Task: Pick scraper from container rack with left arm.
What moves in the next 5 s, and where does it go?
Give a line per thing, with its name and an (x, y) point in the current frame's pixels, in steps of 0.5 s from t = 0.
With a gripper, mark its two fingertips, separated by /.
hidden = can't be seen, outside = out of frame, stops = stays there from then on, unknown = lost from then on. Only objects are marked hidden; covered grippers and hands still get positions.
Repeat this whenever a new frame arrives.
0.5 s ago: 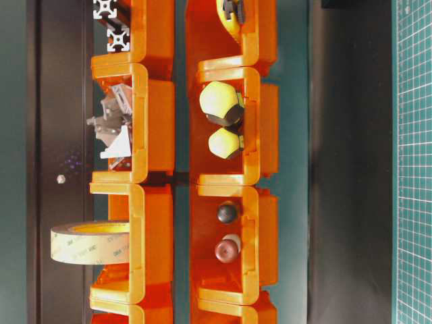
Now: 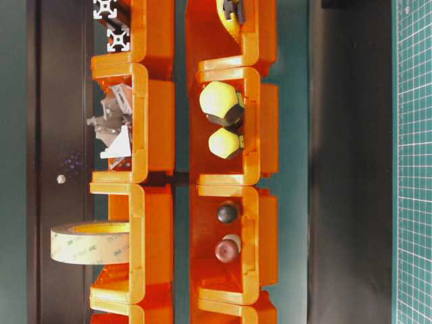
scraper with wooden handle: hidden hidden hidden hidden hidden hidden hidden hidden hidden (135, 294) (141, 169)

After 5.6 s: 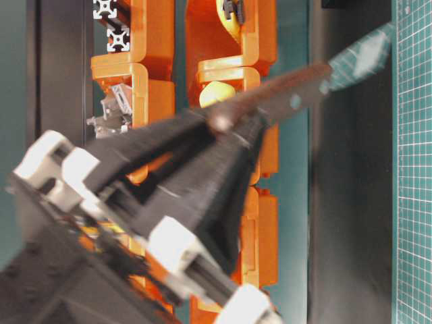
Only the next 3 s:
scraper with wooden handle: (302, 84) (348, 123) (393, 162) (415, 151) (421, 146) stops
black robot gripper: (226, 108)/(257, 119) (268, 145)/(324, 173) (309, 181)/(391, 227) (343, 271)/(423, 297) outside outside outside

